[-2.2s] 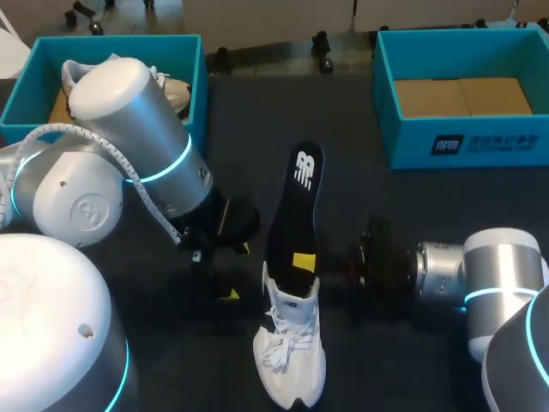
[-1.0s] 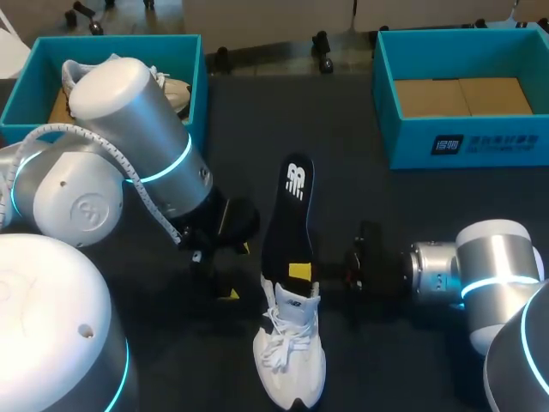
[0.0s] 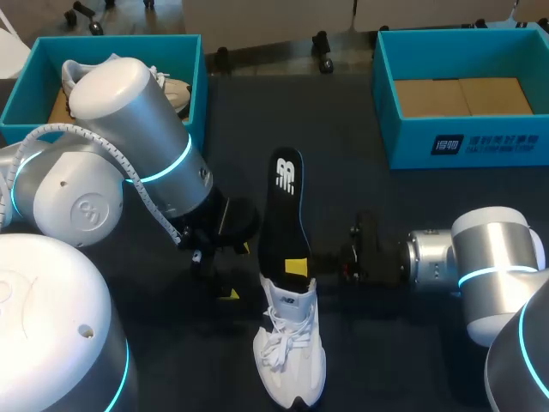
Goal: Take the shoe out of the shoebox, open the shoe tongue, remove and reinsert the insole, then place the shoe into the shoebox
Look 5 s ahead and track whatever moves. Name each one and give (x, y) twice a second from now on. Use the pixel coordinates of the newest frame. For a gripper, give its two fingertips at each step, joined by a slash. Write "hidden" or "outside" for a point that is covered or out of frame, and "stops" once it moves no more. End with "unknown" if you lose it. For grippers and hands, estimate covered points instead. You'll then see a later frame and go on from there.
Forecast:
black insole: (284, 234) (284, 234) (285, 233) (286, 233) (289, 238) (288, 251) (286, 263) (287, 264) (288, 262) (290, 261) (290, 272)
robot's right gripper: (285, 267)/(286, 263) (284, 261)/(284, 255) (278, 251)/(279, 245) (277, 242)/(277, 240) (280, 247)/(280, 246) (281, 262)/(281, 262) (278, 278)/(278, 278) (277, 279)/(278, 275) (275, 269)/(276, 264) (277, 253)/(278, 249) (279, 257)/(279, 256)

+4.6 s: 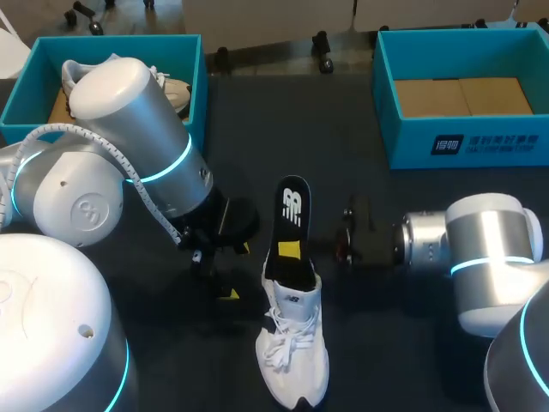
black insole: (290, 261) (290, 275) (289, 292) (290, 289) (290, 288) (291, 296) (291, 308) (291, 306) (292, 306) (292, 316) (292, 318)
robot's right gripper: (278, 249)/(279, 248) (279, 261)/(280, 261) (276, 279)/(276, 279) (273, 269)/(275, 265) (277, 253)/(278, 251) (281, 267)/(281, 266) (276, 277)/(278, 274) (275, 262)/(278, 259) (284, 257)/(285, 257) (281, 275)/(281, 275) (281, 266)/(285, 264)

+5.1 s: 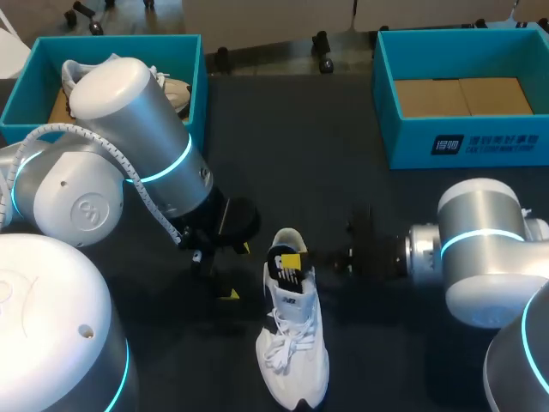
robot's left gripper: (243, 255)/(235, 296) (243, 255)/(235, 296) (243, 255)/(235, 296) (243, 255)/(235, 296) (243, 255)/(235, 296) (239, 251)/(231, 291) (223, 229)/(217, 268) (204, 224)/(197, 264) (186, 209)/(180, 249) (190, 199)/(182, 238) (159, 179)/(140, 217)
robot's right gripper: (282, 262)/(286, 259) (285, 261)/(286, 261) (285, 275)/(286, 275) (280, 261)/(291, 255) (280, 255)/(297, 242) (295, 251)/(316, 237) (301, 248)/(324, 233) (313, 224)/(337, 218) (318, 218)/(352, 216) (304, 225)/(343, 216) (277, 247)/(310, 236)

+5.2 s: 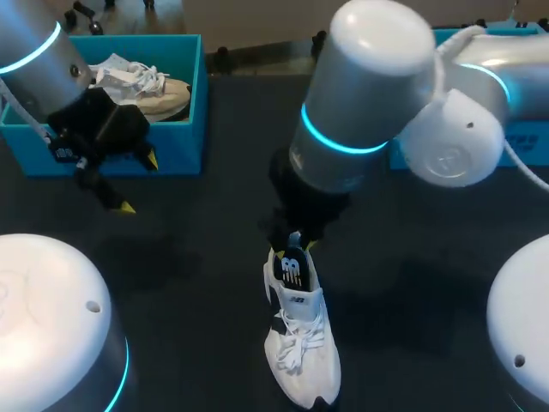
robot's left gripper: (151, 171)/(132, 210) (152, 170)/(132, 209) (145, 164)/(126, 202) (145, 160)/(126, 196) stops
robot's right gripper: (279, 255)/(300, 248) (287, 253)/(287, 253) (289, 264)/(289, 264) (287, 265)/(287, 265) (287, 270)/(287, 270) (287, 283)/(287, 283) (283, 264)/(283, 264) (285, 255)/(285, 255) (282, 269)/(282, 269) (280, 265)/(280, 265) (281, 280)/(281, 280)

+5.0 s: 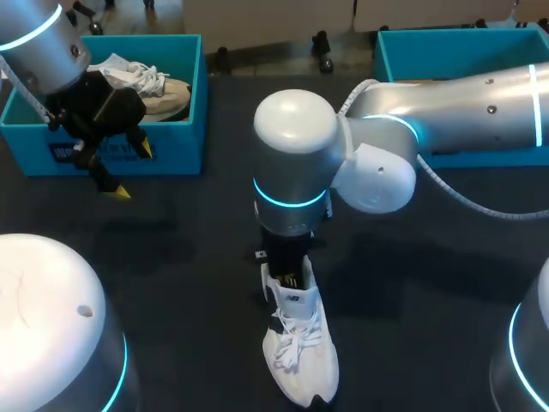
robot's right gripper: (281, 280)/(281, 280) (287, 285)/(287, 285) (298, 287)/(298, 287) (286, 294)/(308, 291) (270, 296)/(312, 287) (265, 296)/(314, 287) (264, 302)/(313, 292) (264, 304)/(315, 294) (271, 313)/(324, 303) (267, 333)/(323, 324) (287, 330)/(311, 326)

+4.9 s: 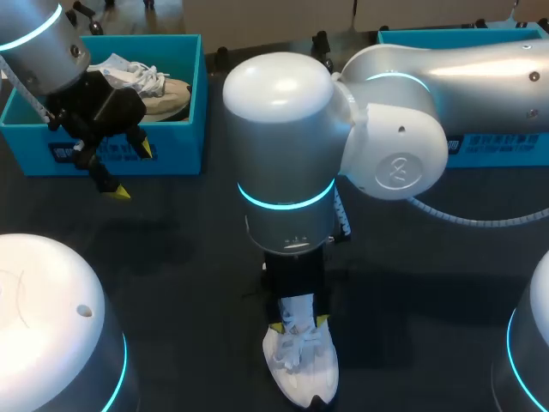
robot's right gripper: (283, 331)/(313, 326) (292, 311)/(311, 308) (297, 301)/(306, 300) (297, 288)/(308, 286) (290, 286)/(300, 283) (287, 266)/(310, 252) (295, 265)/(317, 228) (303, 260)/(301, 219) (296, 251)/(285, 212) (294, 257)/(285, 219) (294, 261)/(289, 224)

